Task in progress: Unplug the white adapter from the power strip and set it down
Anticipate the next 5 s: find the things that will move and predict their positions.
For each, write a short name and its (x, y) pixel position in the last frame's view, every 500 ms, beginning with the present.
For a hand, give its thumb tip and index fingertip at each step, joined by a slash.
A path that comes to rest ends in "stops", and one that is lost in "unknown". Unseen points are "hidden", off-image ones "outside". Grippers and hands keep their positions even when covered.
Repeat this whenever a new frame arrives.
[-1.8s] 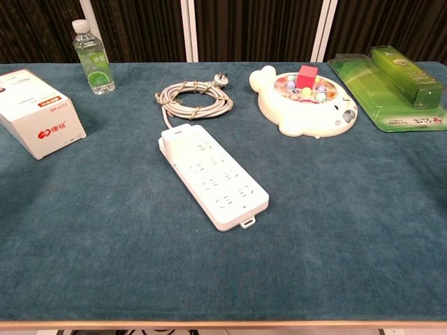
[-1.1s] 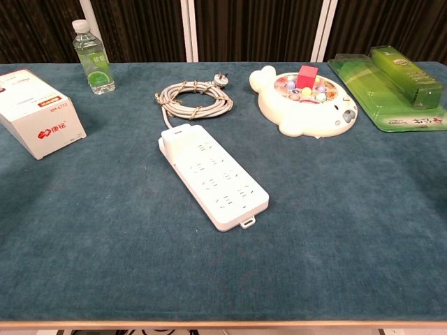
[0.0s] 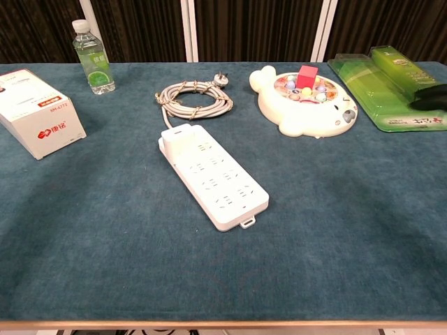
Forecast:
left robot hand: outside (17, 113)/(59, 9) (86, 113)/(130, 20) (110, 125)/(155, 40) (115, 126)/(162, 45) (122, 138)/(171, 60) (140, 147)/(186, 80) (155, 155)/(197, 100) (162, 165)/(196, 121) (169, 171)/(196, 134) (167, 171)/(191, 137)
right robot hand: outside (357, 191)/(290, 155) (291, 200)/(234, 170) (250, 213)/(200, 187) (238, 224)/(193, 200) (244, 216)/(199, 193) (245, 221)/(203, 200) (245, 225)/(205, 207) (247, 227)/(207, 208) (249, 228)/(208, 209) (251, 228)/(209, 210)

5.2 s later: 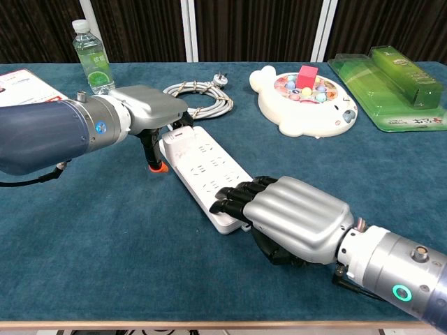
white adapter: (180, 144) (184, 144) (188, 143) (190, 142) (194, 138) (198, 136) (201, 133) (203, 131) (198, 132) (200, 130) (213, 126)
white power strip: (215, 181) (218, 180) (219, 180) (220, 179) (221, 177) (221, 175) (222, 174) (222, 172) (220, 174) (221, 172) (219, 179)
left robot hand: (168, 170)/(190, 138) (177, 167)/(194, 137) (181, 164)/(197, 136) (183, 162)/(199, 135) (185, 157)/(202, 129) (187, 153)/(204, 123) (192, 148)/(208, 120) (194, 145)/(210, 117) (192, 146)/(208, 117) (194, 143)/(210, 112) (206, 138)/(217, 109)
right robot hand: (253, 228)/(210, 210) (254, 229)/(212, 211) (255, 229)/(213, 211) (255, 230)/(214, 211) (253, 231)/(213, 211) (251, 233)/(211, 213) (250, 235)/(211, 215) (248, 236)/(210, 216) (241, 243)/(203, 225) (237, 246)/(200, 228) (236, 248)/(198, 231)

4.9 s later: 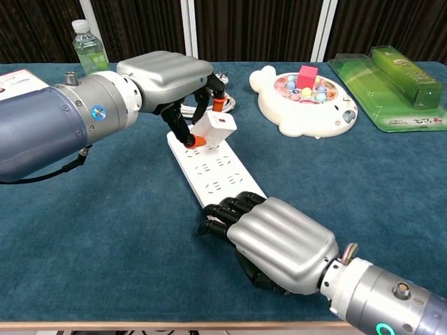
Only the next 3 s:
white adapter: (213, 129) (214, 112) (203, 110) (168, 131) (160, 158) (154, 177) (153, 180)
left robot hand: (205, 142)/(217, 113) (207, 124)/(217, 95) (196, 123)/(205, 93) (152, 139)/(165, 109) (110, 150)/(136, 104) (57, 143)/(81, 78) outside
right robot hand: (236, 249)/(198, 232) (236, 244)/(198, 228) (249, 186)/(207, 171) (293, 142)/(251, 119) (332, 131)/(294, 76) (408, 126)/(382, 46) outside

